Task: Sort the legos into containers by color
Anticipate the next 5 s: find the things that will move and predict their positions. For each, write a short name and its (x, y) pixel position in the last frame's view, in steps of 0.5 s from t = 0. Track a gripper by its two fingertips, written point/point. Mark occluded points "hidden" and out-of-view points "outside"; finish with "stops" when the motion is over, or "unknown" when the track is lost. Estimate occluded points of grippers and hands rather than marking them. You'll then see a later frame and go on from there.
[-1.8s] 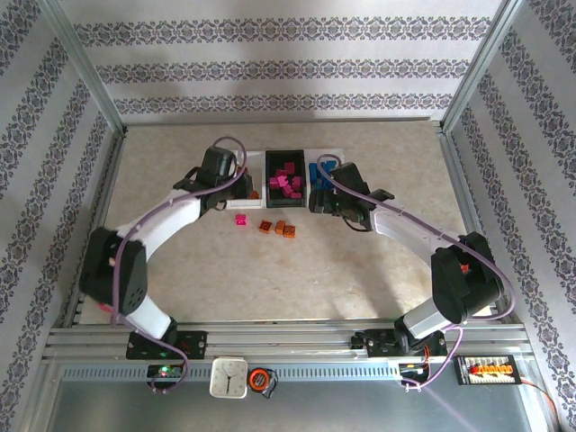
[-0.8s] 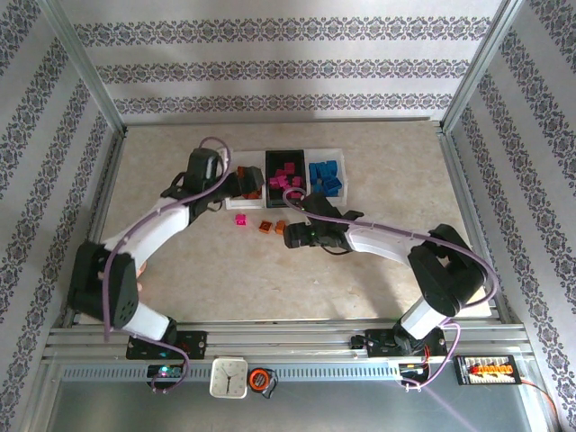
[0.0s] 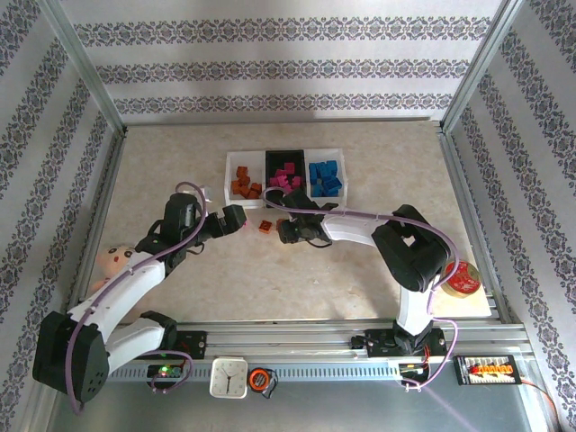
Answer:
pink lego brick: (240, 220) (240, 220) (240, 220) (240, 220) (240, 220) hidden hidden hidden hidden hidden (291, 180)
robot's left gripper: (219, 220)/(243, 213) (216, 233)/(240, 226) (212, 243)/(236, 235) (211, 245)/(235, 236) (222, 234)/(240, 230) (236, 213)/(250, 214) (238, 217)/(246, 218) (271, 175)/(279, 175) (284, 172)/(299, 173) (271, 169)/(294, 170) (227, 228)/(254, 227)
robot's right gripper: (285, 234)/(295, 231) (297, 242)/(304, 240) (252, 187)/(259, 185) (234, 172)/(250, 170) (248, 181)/(269, 178) (278, 192)/(300, 191) (290, 195)/(312, 193) (309, 218)/(331, 217) (316, 229)/(338, 229) (299, 235)/(321, 233) (278, 226)/(299, 225)

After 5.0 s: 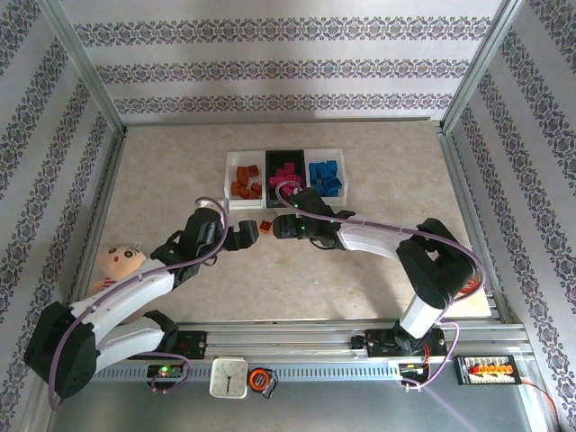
robot's left gripper: (227, 228)/(255, 226) (215, 234)/(243, 230) (208, 236)/(238, 232) (206, 240)/(235, 236) (208, 245)/(237, 242) (213, 237)/(242, 235) (248, 224)/(267, 226) (259, 222)/(275, 226) (260, 228)/(269, 230) (239, 194)/(247, 194) (241, 179)/(258, 177)
robot's right gripper: (278, 226)/(299, 225) (276, 225)/(289, 224) (279, 220)/(285, 220) (243, 173)/(249, 172) (235, 174)/(246, 173) (238, 172)/(260, 171) (284, 209)/(306, 208) (306, 217)/(329, 218) (311, 216)/(333, 218) stops

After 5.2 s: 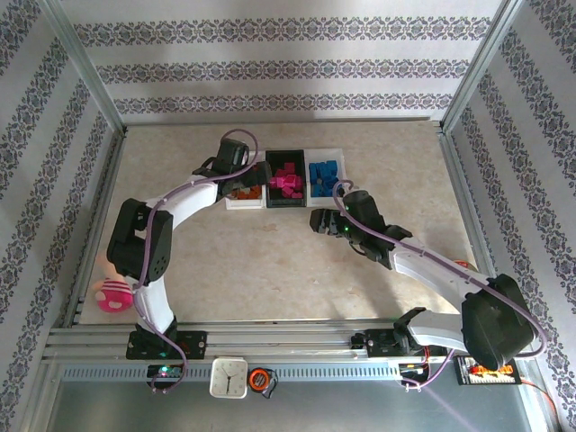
robot's left gripper: (237, 177)/(264, 172) (213, 178)/(242, 173) (174, 206)/(207, 201) (160, 210)/(191, 206) (170, 204)/(200, 203) (168, 201)/(198, 200) (169, 201)/(200, 200) stops
robot's right gripper: (315, 216)/(339, 218) (326, 203)/(356, 206) (334, 206)/(365, 210) (337, 208)/(368, 212) (346, 204)/(378, 210) (377, 186)/(410, 192) (380, 198)/(411, 201) (376, 194)/(407, 196) stops

